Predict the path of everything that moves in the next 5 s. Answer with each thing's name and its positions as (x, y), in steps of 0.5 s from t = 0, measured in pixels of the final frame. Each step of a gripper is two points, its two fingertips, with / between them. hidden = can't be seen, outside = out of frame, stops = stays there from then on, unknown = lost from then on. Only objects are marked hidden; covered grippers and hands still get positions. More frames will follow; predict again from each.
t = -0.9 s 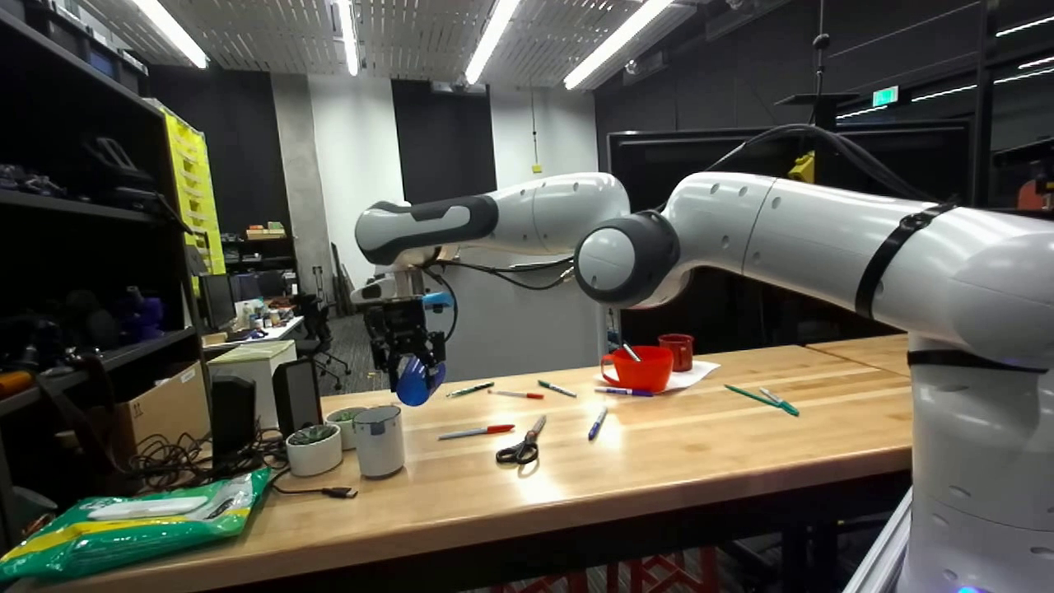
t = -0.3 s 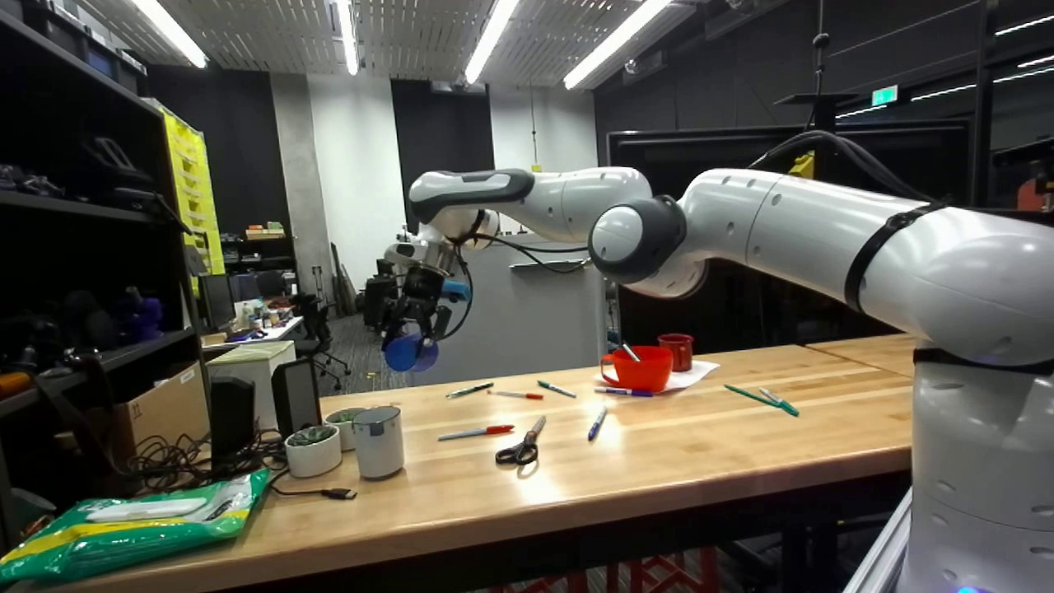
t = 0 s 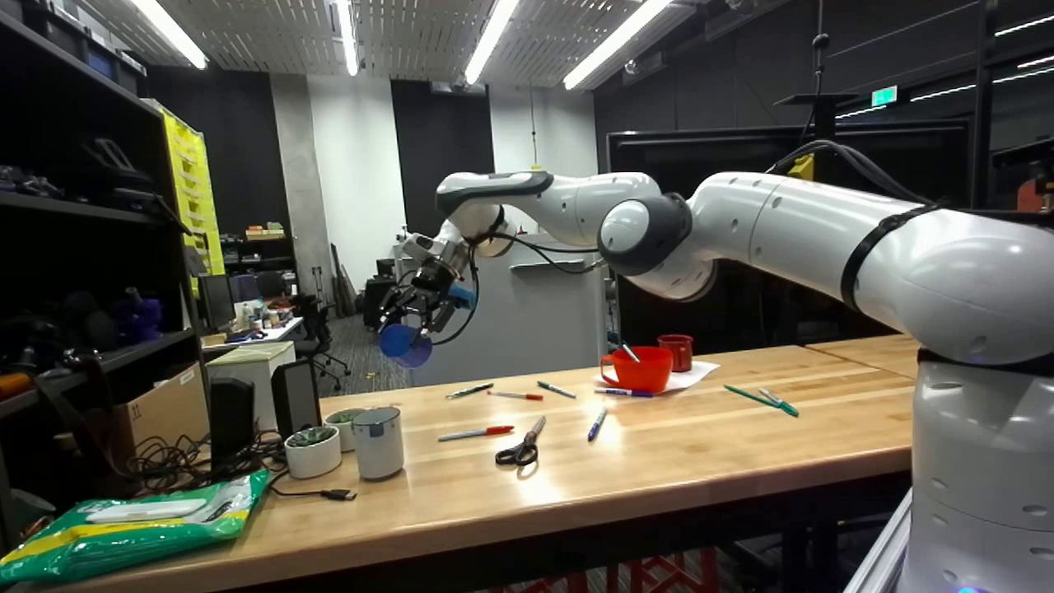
blue plastic cup: (405, 344) (404, 360) (409, 381) (413, 394) (415, 404) (415, 405) (416, 406) stops
gripper: (382, 337)/(412, 347) (381, 349)/(410, 359) (387, 369)/(415, 378) (393, 386)/(421, 393) stops

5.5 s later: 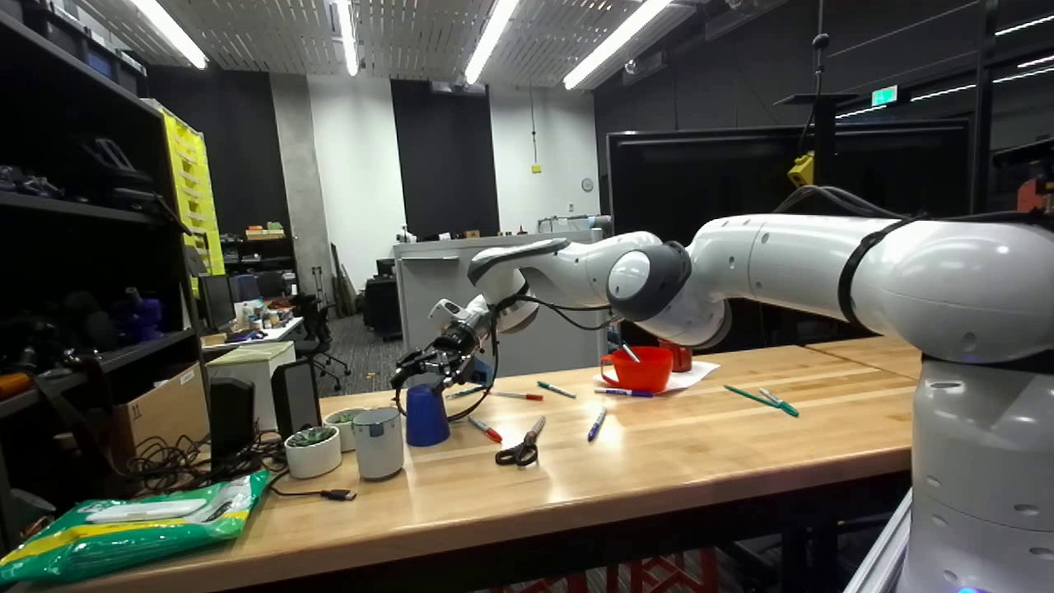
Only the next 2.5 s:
gripper: (394, 386)/(432, 394) (394, 380)/(432, 389) (393, 372)/(433, 381) (403, 356)/(444, 362) (422, 348)/(463, 350) (423, 338)/(462, 340)

